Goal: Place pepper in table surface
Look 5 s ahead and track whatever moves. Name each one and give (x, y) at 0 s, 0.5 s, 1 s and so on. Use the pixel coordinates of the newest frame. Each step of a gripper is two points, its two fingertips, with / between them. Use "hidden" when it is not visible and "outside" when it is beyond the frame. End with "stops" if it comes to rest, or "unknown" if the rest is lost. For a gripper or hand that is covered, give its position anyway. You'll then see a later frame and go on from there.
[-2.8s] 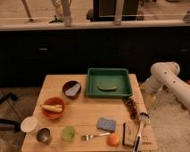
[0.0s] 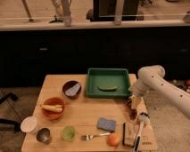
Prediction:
green pepper: (107, 88) (107, 88) (109, 90) stops
bunch of red grapes: (132, 108) (132, 109) (134, 112) stops
robot's right gripper: (132, 107)/(128, 90) (129, 105)/(127, 96) (128, 103)/(127, 100) (129, 107)/(127, 97) (131, 107)/(125, 91) (132, 105)/(125, 89) (132, 103)/(125, 87) (130, 100)/(124, 84) (127, 98)/(122, 81) (124, 96)/(120, 79) (121, 94)/(118, 78)

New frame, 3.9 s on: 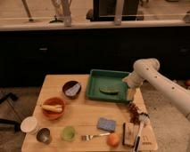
green pepper: (109, 90) (109, 90) (109, 90) (109, 91) (109, 91) (109, 92) (108, 93) (108, 94) (108, 95) (108, 96) (108, 98)
robot's right gripper: (128, 98)/(122, 81) (124, 96)/(120, 79) (122, 95)/(118, 78) (118, 95)/(115, 79) (113, 98)/(110, 82) (111, 97)/(109, 83) (112, 97)/(110, 87) (112, 94)/(111, 92) (112, 94)/(112, 92) (112, 94)/(112, 93) (111, 97)/(111, 95)

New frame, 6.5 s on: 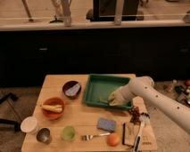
green pepper: (108, 101) (107, 102) (106, 102) (105, 99) (100, 98) (92, 105) (88, 113) (85, 115) (83, 116) (84, 120) (86, 125)
robot's right gripper: (110, 102)/(109, 100) (108, 102)/(108, 100) (107, 103)/(106, 101) (108, 99)/(107, 97) (105, 96)/(105, 94) (96, 104)/(95, 101) (92, 112)/(91, 109) (90, 115)/(89, 113) (88, 121)/(85, 108) (89, 126)/(85, 105) (91, 125)/(87, 104)

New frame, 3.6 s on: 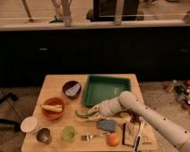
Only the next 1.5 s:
green pepper: (85, 116) (83, 116) (84, 121) (87, 125)
robot's right gripper: (89, 115)/(89, 112) (88, 122)/(85, 107) (89, 126)/(85, 105) (92, 125)/(88, 104)

